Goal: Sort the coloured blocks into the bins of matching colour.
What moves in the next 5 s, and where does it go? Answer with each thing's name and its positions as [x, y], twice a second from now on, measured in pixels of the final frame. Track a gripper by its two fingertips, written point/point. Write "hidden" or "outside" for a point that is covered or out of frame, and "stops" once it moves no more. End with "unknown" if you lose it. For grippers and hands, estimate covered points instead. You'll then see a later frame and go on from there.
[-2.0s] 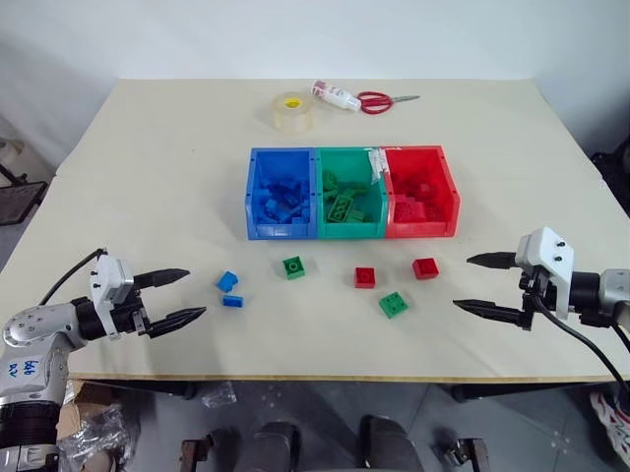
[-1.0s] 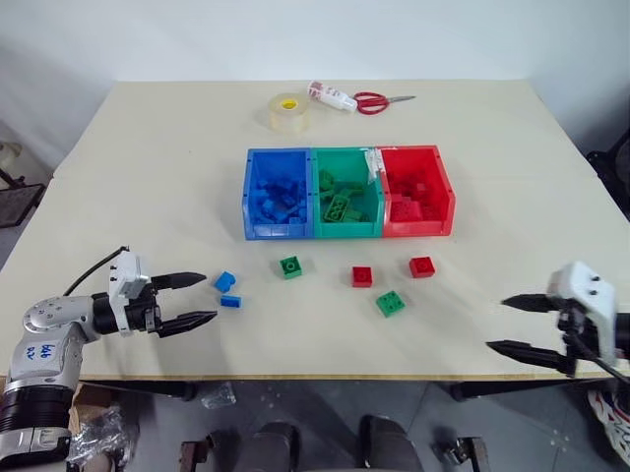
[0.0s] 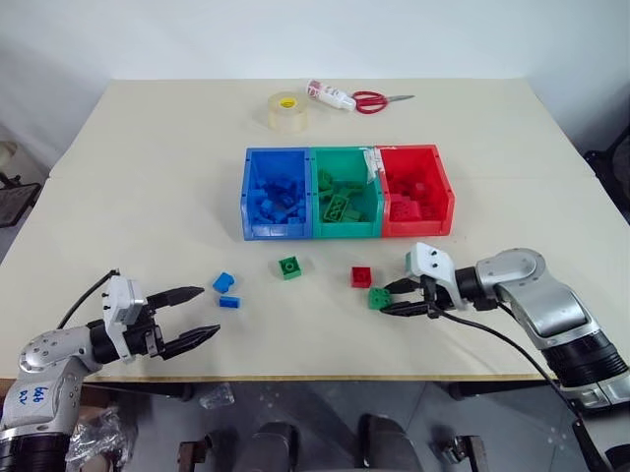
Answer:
green square block: [380, 298] [366, 224] [347, 186] [350, 185] stops
red square block: hidden [416, 265] [413, 264] [416, 261] [419, 258] [416, 249] [414, 205] [412, 186] stops
left gripper: [205, 289]/[220, 326] [209, 277]/[225, 313] [214, 274]/[232, 310] [222, 273]/[238, 310] [230, 272]/[244, 310] [234, 275]/[248, 312] [232, 271]/[247, 308] [230, 271]/[245, 307] [226, 272]/[241, 310] [222, 274]/[236, 313] [223, 280]/[240, 318]
right gripper: [383, 288]/[380, 310] [372, 214]/[364, 239] [359, 171]/[344, 211] [382, 201]/[369, 240] [405, 231]/[394, 268] [415, 241]/[405, 273] [408, 190]/[395, 218] [403, 163]/[384, 197] [391, 208]/[378, 245] [379, 253]/[373, 294] [353, 269]/[352, 295]

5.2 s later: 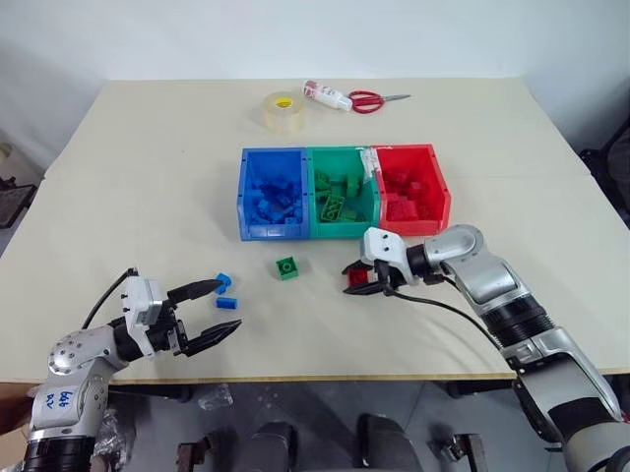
red square block: [415, 189] [410, 188] [403, 187] [406, 184] [414, 185] [421, 186] stops
red square block: [358, 276] [377, 235] [399, 185] [403, 190] [411, 192] [417, 194] stops
green hollow square block: [287, 267] [283, 268] [278, 269] [280, 269] [287, 268] [292, 267] [294, 262] [311, 255] [341, 231] [357, 211] [356, 212]
left gripper: [223, 282]/[242, 321] [226, 275]/[244, 313] [229, 267]/[246, 306] [227, 269]/[243, 306] [171, 301]/[193, 338] [228, 277]/[248, 316] [270, 262]/[290, 292] [305, 253]/[320, 272] [335, 215]/[347, 232] [337, 171]/[357, 197] [290, 203]/[311, 231]
right gripper: [342, 272]/[343, 291] [372, 218]/[362, 246] [408, 153]/[384, 193] [431, 225]/[424, 267] [436, 247]/[433, 291] [415, 241]/[412, 287] [413, 243]/[405, 289] [416, 245]/[405, 289] [422, 242]/[408, 287] [426, 243]/[410, 288] [418, 241]/[406, 286]

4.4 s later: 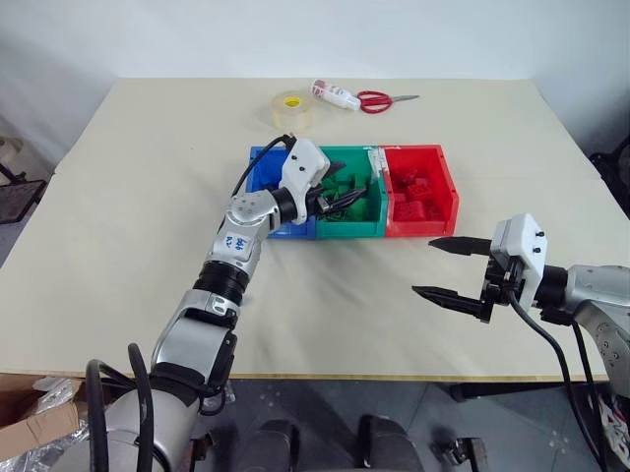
blue chunky block: hidden hidden hidden [224, 280] [228, 259] [256, 195] [267, 196] [267, 203] stops
blue narrow block: hidden hidden hidden [229, 302] [229, 304] [233, 296] [228, 298] [226, 299] [228, 298] [234, 274] [254, 221]
left gripper: [346, 164]/[366, 190] [299, 196]/[320, 224] [252, 228]/[273, 259] [216, 257]/[235, 285] [227, 253]/[238, 265] [250, 186]/[267, 203] [247, 192]/[270, 224] [193, 257]/[205, 298] [207, 278]/[214, 313] [244, 266]/[250, 284] [259, 210]/[271, 229]
right gripper: [428, 243]/[411, 288] [419, 241]/[407, 287] [411, 240]/[402, 285] [404, 240]/[398, 285] [407, 242]/[400, 287] [409, 240]/[400, 284] [410, 239]/[400, 283] [404, 239]/[398, 283] [405, 240]/[398, 284] [410, 244]/[401, 289] [414, 244]/[403, 288]

